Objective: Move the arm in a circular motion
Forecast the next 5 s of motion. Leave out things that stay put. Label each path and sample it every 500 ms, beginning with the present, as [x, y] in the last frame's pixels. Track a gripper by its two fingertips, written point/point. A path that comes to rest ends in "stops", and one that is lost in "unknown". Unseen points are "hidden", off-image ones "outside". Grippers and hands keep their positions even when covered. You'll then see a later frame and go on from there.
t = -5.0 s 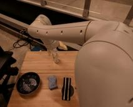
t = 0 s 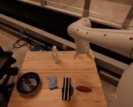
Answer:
robot's right gripper: [77, 59]/[93, 60] [71, 58]/[87, 58] [67, 58]/[83, 57] [61, 57]/[77, 55] [57, 57]/[72, 54] [55, 57]/[70, 53] [57, 54]/[72, 51] [63, 50]/[79, 48] [69, 48]/[85, 48] [70, 51]/[86, 51] [77, 47]/[93, 50]

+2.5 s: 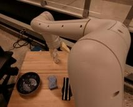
robot's right gripper: [55, 57]/[70, 53] [57, 54]/[72, 51] [63, 50]/[79, 48] [69, 48]/[85, 48] [70, 51]/[86, 51] [77, 47]/[93, 50] [93, 43]/[108, 49] [98, 46]/[113, 52] [92, 52]/[108, 58] [87, 54]/[104, 60] [78, 55]/[95, 59]

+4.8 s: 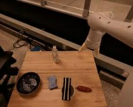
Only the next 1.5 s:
robot's right gripper: [80, 54]/[97, 58] [74, 59]/[92, 63] [71, 60]/[89, 63] [70, 60]/[88, 61]

